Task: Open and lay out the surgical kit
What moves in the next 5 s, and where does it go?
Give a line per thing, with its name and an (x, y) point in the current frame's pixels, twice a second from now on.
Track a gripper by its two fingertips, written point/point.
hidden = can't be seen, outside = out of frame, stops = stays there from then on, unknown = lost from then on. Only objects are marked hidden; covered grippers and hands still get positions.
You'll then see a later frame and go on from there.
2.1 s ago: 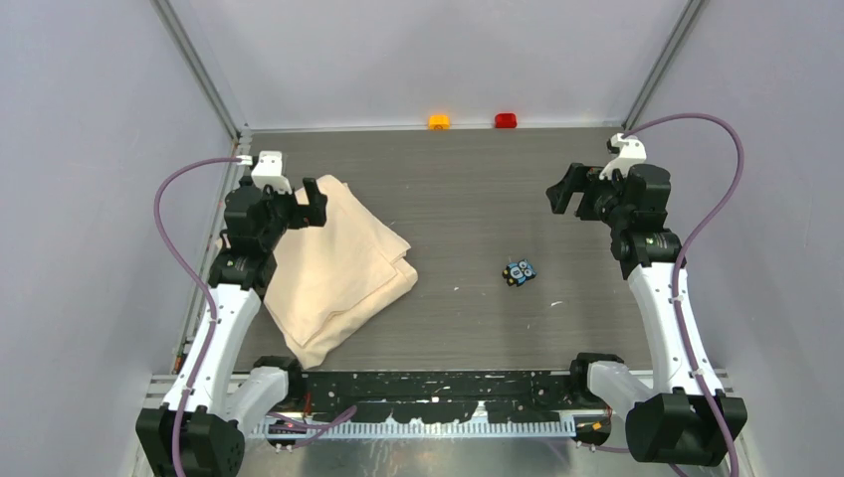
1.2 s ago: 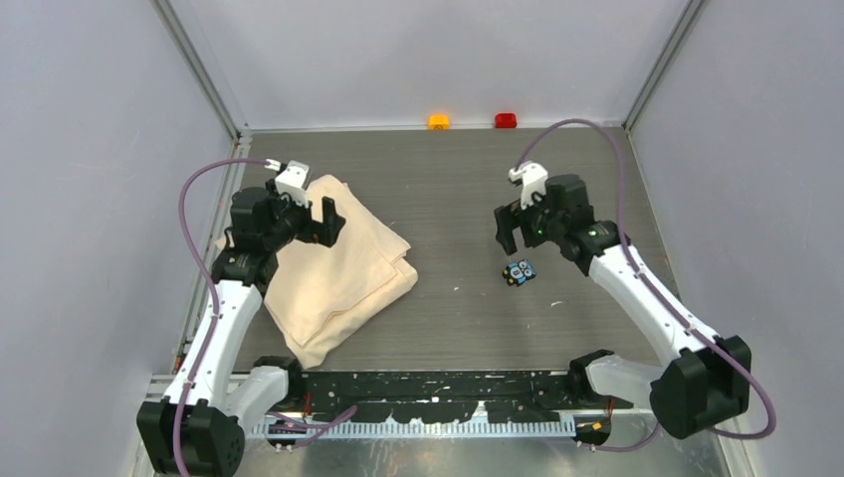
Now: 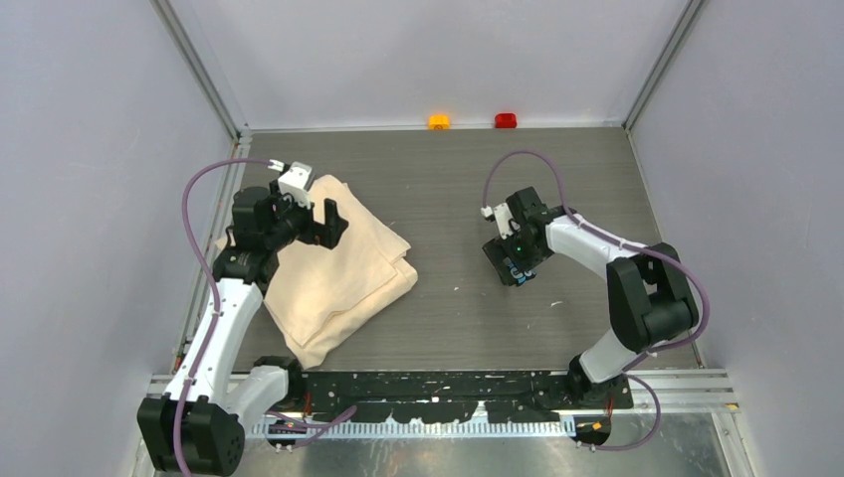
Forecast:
small blue and black toy: (518, 273) (532, 229) (545, 187) (555, 157) stops
beige surgical wrap cloth: (323, 268) (323, 268) (323, 268) (323, 268) (323, 268) (323, 268) (323, 268) (323, 268) (323, 268) (327, 268) (365, 275)
robot's left gripper: (311, 208)/(346, 221) (312, 208)/(347, 221) (313, 210)/(348, 222) (313, 217)/(347, 230) (312, 219)/(346, 233) (300, 215)/(337, 230) (271, 222)/(311, 230) (251, 188)/(289, 191) (260, 203)/(294, 204) (271, 211)/(302, 210) (278, 217)/(304, 212)
robot's right gripper: (505, 282)/(531, 264) (516, 259)/(540, 251) (533, 183)/(558, 180) (540, 157)/(564, 155) (539, 153)/(565, 150) (535, 155)/(566, 152) (425, 224)/(449, 203) (412, 279)/(429, 253) (396, 304)/(406, 282) (391, 290)/(404, 272) (409, 268)/(425, 253)

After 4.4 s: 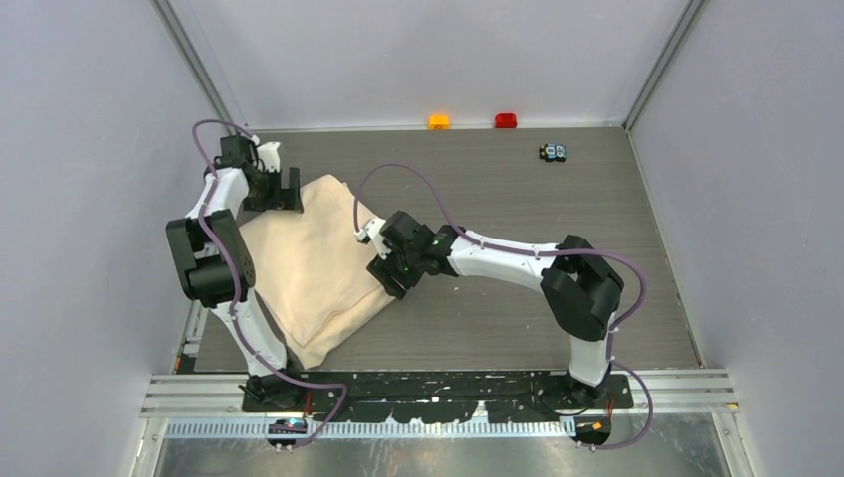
beige surgical wrap cloth: (323, 268) (361, 274) (399, 281) (426, 290) (426, 290) (424, 284) (421, 252) (425, 228) (433, 223) (437, 220) (438, 218)
robot's left gripper: (270, 210)/(302, 209) (277, 216)/(303, 211) (325, 221)/(349, 215) (368, 232)/(392, 225) (361, 216)/(389, 214) (364, 225)/(390, 225) (359, 225)/(386, 225) (354, 214)/(382, 213) (364, 231)/(389, 226) (356, 225)/(383, 225) (359, 235)/(387, 236)
robot's right gripper: (390, 290)/(404, 272) (404, 273)/(420, 258) (462, 224)/(480, 213) (497, 251)/(517, 232) (495, 338)/(493, 304) (489, 337)/(484, 307) (496, 274)/(497, 248) (508, 226)/(512, 199) (538, 209)/(561, 182) (491, 278)/(506, 249) (487, 268)/(496, 242)

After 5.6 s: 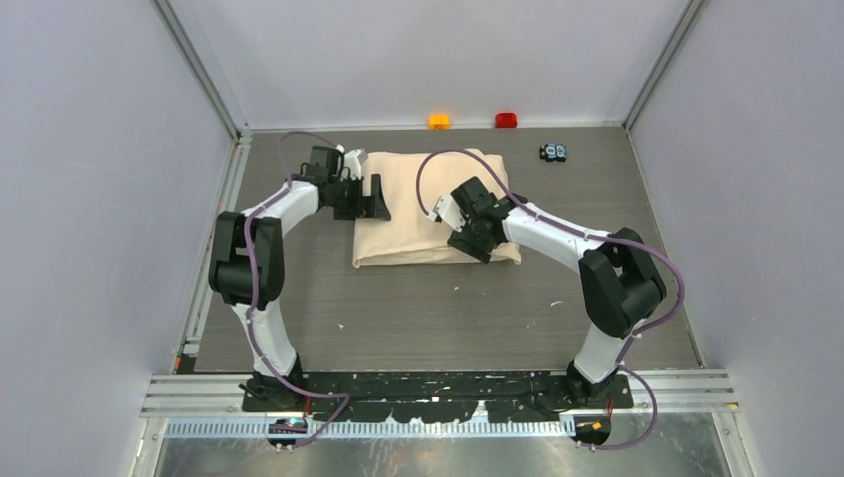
beige surgical wrap cloth: (435, 209) (433, 206) (433, 206) (433, 206) (433, 206) (433, 206) (433, 206) (433, 206) (412, 195) (386, 192) (372, 207)
robot's left gripper: (364, 218)/(390, 216) (360, 194)/(389, 195) (440, 181)/(462, 209) (498, 223)/(509, 250) (497, 236)/(503, 248) (500, 238)/(503, 244) (501, 234)/(505, 241) (502, 236)/(503, 237) (469, 205)/(470, 205) (207, 182)/(240, 179) (193, 251)/(238, 244)
robot's right gripper: (483, 253)/(495, 229) (492, 231)/(513, 206) (535, 231)/(565, 215) (565, 235)/(596, 232) (562, 237)/(592, 234) (561, 239)/(591, 235) (559, 239)/(588, 236) (558, 241)/(587, 238) (557, 242)/(587, 238) (556, 240)/(585, 236) (482, 233)/(506, 215)

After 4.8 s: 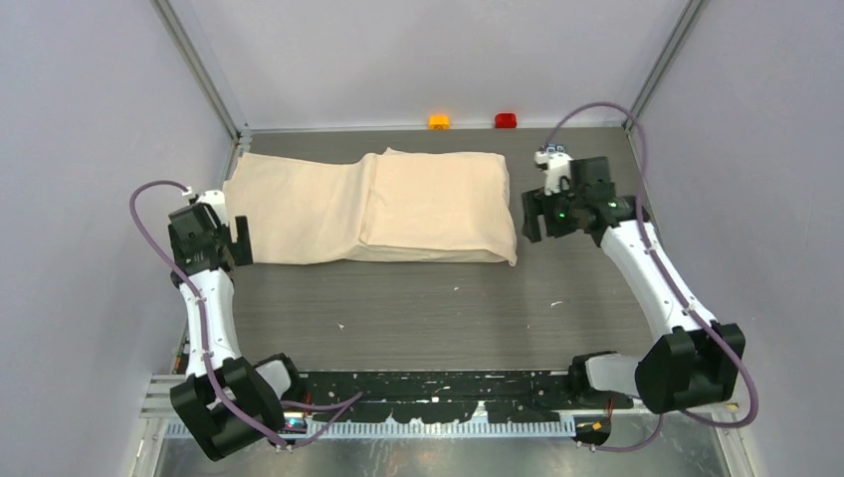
beige surgical wrap cloth: (372, 207) (372, 207) (372, 207) (372, 207) (372, 207) (392, 205) (429, 207) (431, 213) stops
robot's left gripper: (194, 259)/(239, 252) (212, 235)/(258, 230) (225, 237)/(270, 233) (231, 241)/(274, 235) (233, 242)/(275, 235) (235, 233)/(276, 230) (239, 222)/(279, 221) (255, 221)/(291, 221) (332, 176)/(360, 185) (352, 156)/(376, 155) (370, 159)/(376, 158)
robot's right gripper: (525, 232)/(553, 223) (384, 250)/(399, 223) (371, 249)/(378, 234) (374, 243)/(376, 239) (376, 239)/(377, 238) (455, 189)/(455, 189) (628, 234)/(665, 236) (595, 229)/(627, 226) (561, 216)/(589, 210) (557, 214)/(584, 208) (559, 224)/(586, 217)

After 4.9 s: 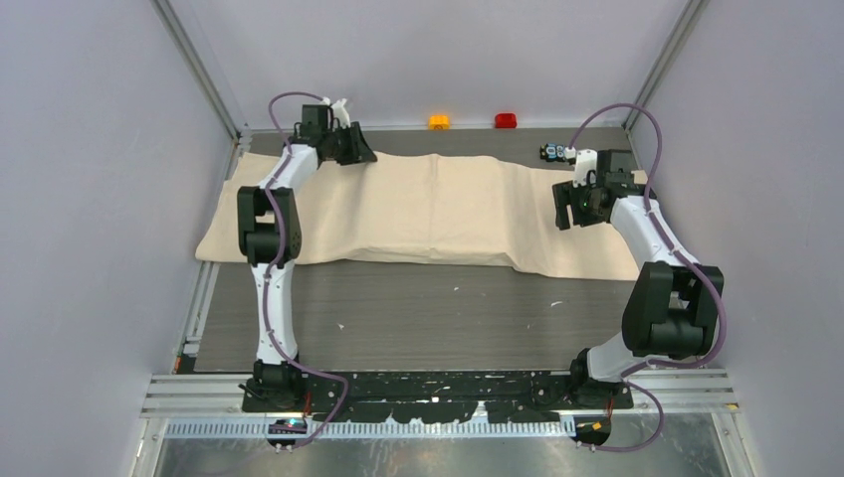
beige surgical wrap cloth: (431, 213) (431, 213) (431, 216) (433, 225) (435, 229) (436, 231) (436, 234) (436, 239) (435, 243) stops
robot's left gripper: (370, 160)/(376, 158) (372, 159)/(374, 158) (370, 157)/(370, 157) (362, 217)/(363, 218) (348, 271)/(349, 273) (347, 271)/(348, 273) (347, 269)/(348, 271) (347, 272)/(347, 272) (329, 301)/(331, 307) (314, 278)/(324, 298) (322, 242)/(339, 258)
robot's right gripper: (559, 223)/(586, 217) (560, 223)/(586, 217) (561, 223)/(588, 216) (558, 219)/(584, 209) (512, 212)/(533, 197) (485, 206)/(501, 188) (483, 221)/(491, 212) (507, 250)/(507, 250) (520, 301)/(523, 295) (515, 244)/(538, 228) (516, 231)/(538, 221)

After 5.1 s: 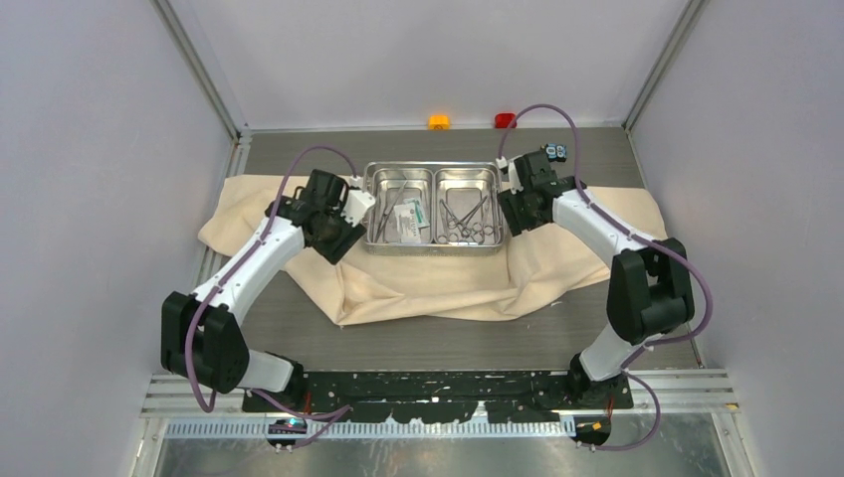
beige surgical wrap cloth: (435, 246) (435, 246) (435, 246) (435, 246) (435, 246) (435, 247) (435, 249) (437, 255) (437, 265) (438, 274) (441, 273)
robot's left gripper: (322, 241)/(339, 256) (313, 230)/(335, 245) (313, 225)/(336, 235) (316, 229)/(336, 236) (321, 234)/(329, 236) (318, 235)/(319, 235) (264, 260)/(265, 261) (230, 306)/(231, 306) (213, 333)/(214, 333) (190, 319)/(210, 340) (161, 279)/(196, 314)
robot's right gripper: (516, 230)/(538, 221) (520, 231)/(532, 227) (553, 226)/(553, 226) (558, 227)/(558, 227) (559, 229)/(559, 229) (562, 231)/(562, 231) (595, 262)/(595, 262) (621, 309)/(621, 308) (622, 336)/(629, 330) (626, 339)/(648, 317) (607, 285)/(631, 265)

